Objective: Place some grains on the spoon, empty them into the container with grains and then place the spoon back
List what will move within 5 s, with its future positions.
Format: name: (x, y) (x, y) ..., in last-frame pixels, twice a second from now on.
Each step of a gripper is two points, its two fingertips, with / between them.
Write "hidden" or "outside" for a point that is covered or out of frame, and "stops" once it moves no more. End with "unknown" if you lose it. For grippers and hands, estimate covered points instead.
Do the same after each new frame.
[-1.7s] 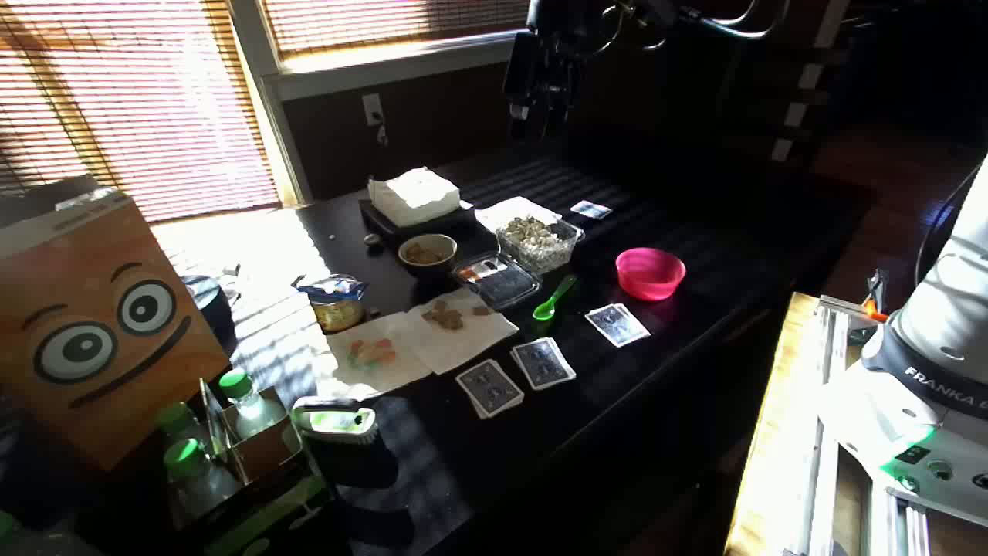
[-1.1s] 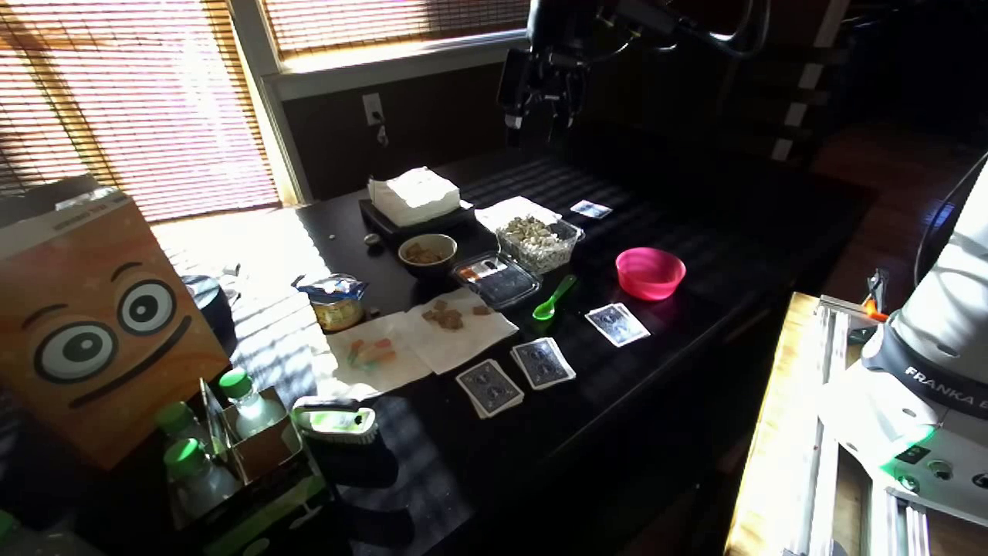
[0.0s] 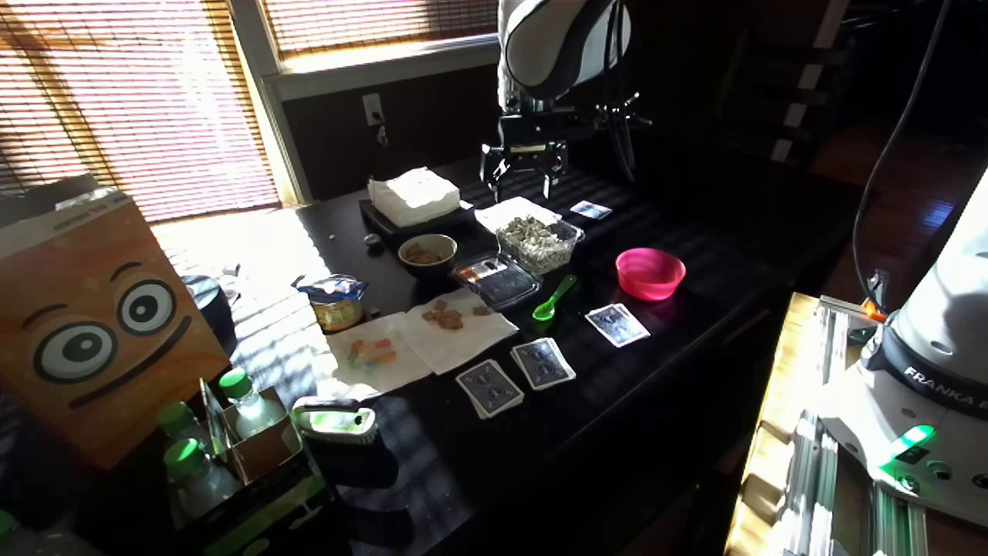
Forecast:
gripper: (545, 194)/(500, 200) (550, 214)/(508, 215) (552, 228)/(510, 227) (555, 232)/(514, 228) (557, 236)/(516, 232) (554, 239)/(519, 236) (552, 241)/(522, 239) (549, 242)/(525, 240) (543, 242)/(530, 241) stops

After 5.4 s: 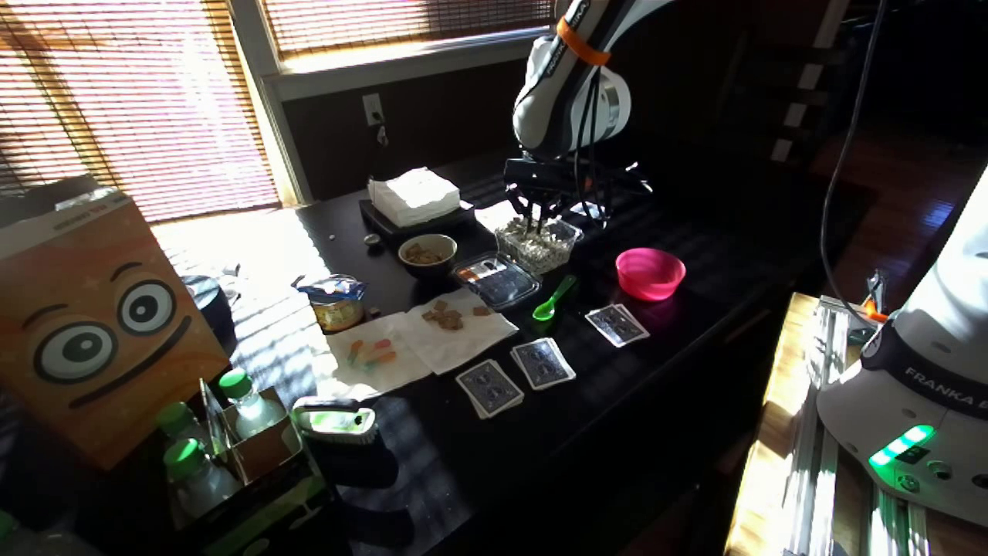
pinch of pale grains: (534, 229) (528, 221) (521, 214) (517, 211) (528, 229) (542, 257) (549, 281) (554, 291) (559, 300) (557, 300) (546, 276)
gripper: (537, 230)/(530, 229) (534, 223)/(527, 222) (527, 218)/(519, 217) (516, 206)/(508, 205) (534, 232)/(525, 232) (546, 257)/(538, 258) (554, 280)/(547, 282) (556, 286)/(549, 288) (562, 299)/(555, 301) (561, 303)/(553, 305) (546, 270)/(539, 272)

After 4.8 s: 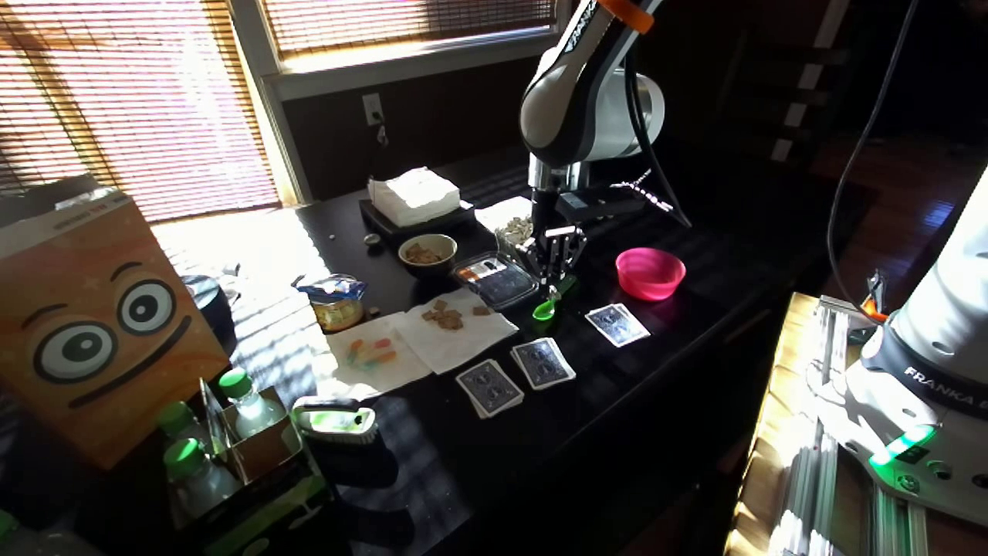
pinch of pale grains: (550, 293) (542, 254) (545, 286) (545, 300) (544, 305) stops
gripper: (552, 291)/(545, 294) (544, 254)/(537, 256) (548, 283)/(542, 285) (551, 303)/(544, 305) (547, 305)/(540, 308) stops

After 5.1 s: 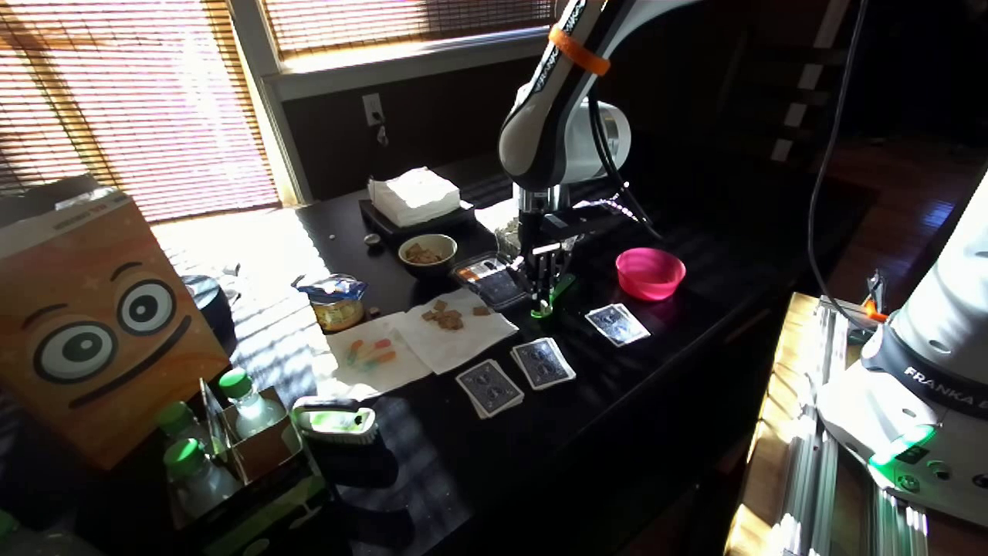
gripper: (543, 306)/(536, 308) (550, 301)/(529, 310) (554, 293)/(518, 306) (550, 288)/(514, 300) (566, 276)/(521, 282) (581, 283)/(534, 286) (586, 283)/(539, 283) (589, 286)/(542, 286) (583, 288)/(544, 287) (580, 288)/(541, 287) (573, 292)/(543, 291)

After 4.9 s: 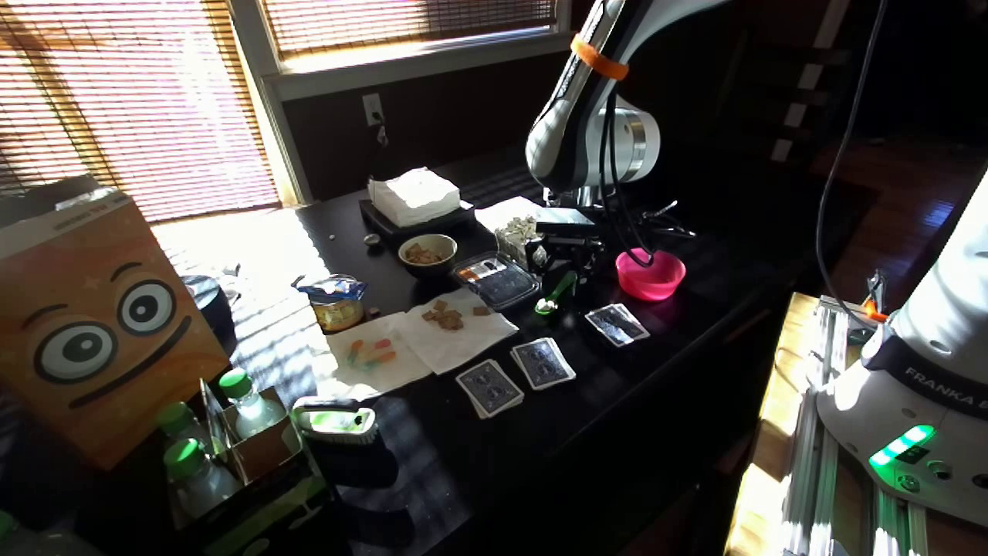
green plastic spoon: (556, 295) (557, 293) (560, 293) (560, 291) (559, 282) (561, 275) (565, 267) (561, 244) (553, 218) (554, 217) (543, 198)
pinch of pale grains: (546, 304) (551, 305) (559, 307) (559, 305) (559, 297) (561, 291) (565, 286) (561, 261) (553, 233) (552, 232) (539, 213)
gripper: (574, 292)/(543, 291) (563, 294)/(551, 294) (562, 294)/(554, 294) (561, 294)/(553, 294) (559, 284)/(551, 284) (564, 283)/(555, 283) (566, 277)/(557, 276) (562, 252)/(554, 251) (556, 226)/(547, 224) (556, 227)/(548, 226) (544, 206)/(536, 203)

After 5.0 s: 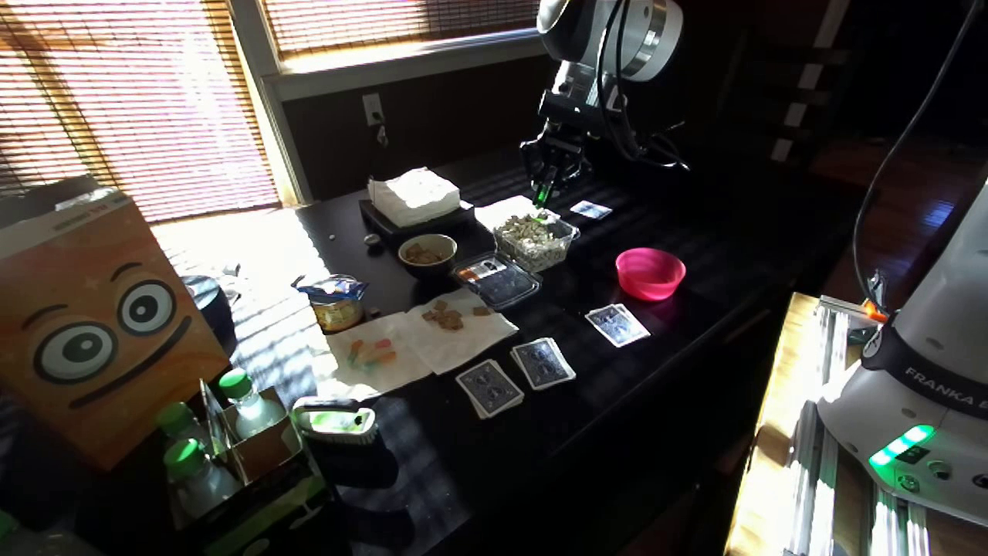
green plastic spoon: (543, 198) (536, 185) (530, 178) (525, 172) (525, 167) (531, 169) (535, 171) (537, 173) (540, 179) (557, 187) (569, 199)
pinch of pale grains: (539, 213) (530, 200) (522, 193) (518, 189) (519, 206) (523, 231) stops
gripper: (544, 206)/(536, 203) (535, 189)/(529, 186) (528, 179)/(521, 176) (527, 166)/(520, 163) (523, 157)/(516, 154) (538, 157)/(531, 155) (537, 153)/(530, 151) (537, 159)/(531, 157) (537, 173)/(531, 170) (558, 189)/(551, 187) (571, 204)/(563, 201)

